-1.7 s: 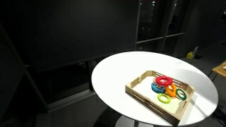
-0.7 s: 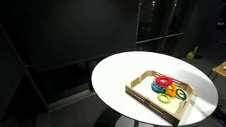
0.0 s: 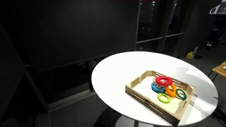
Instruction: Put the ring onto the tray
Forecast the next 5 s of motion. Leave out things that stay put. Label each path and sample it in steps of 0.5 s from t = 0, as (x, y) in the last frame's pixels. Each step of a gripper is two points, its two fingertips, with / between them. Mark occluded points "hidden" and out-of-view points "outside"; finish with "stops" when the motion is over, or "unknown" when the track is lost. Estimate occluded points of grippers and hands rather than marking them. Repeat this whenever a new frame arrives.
gripper: (214, 49)/(208, 51) (211, 61)/(204, 64) (208, 70)/(200, 73) (208, 70)/(200, 74) (207, 73)/(199, 77) (199, 78)/(190, 82) (194, 81)/(186, 85) (192, 83)/(186, 86) (191, 83)/(185, 86) (190, 83)/(185, 86) (189, 84)/(185, 86)

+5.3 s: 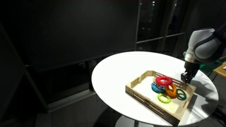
black and white striped ring: hidden hidden hidden (184, 78) (183, 74) (181, 74) (180, 76) (181, 82) (182, 88) (184, 93) (184, 93)
gripper: (188, 84)/(184, 86) (187, 84)/(185, 85) (186, 83)/(185, 84) (187, 79)/(186, 79) (186, 74)/(185, 74) (184, 73)/(182, 73) (182, 76)/(181, 77) (182, 80)/(181, 80) (185, 79)/(181, 83) (192, 77)/(186, 81) (203, 67)/(196, 72)

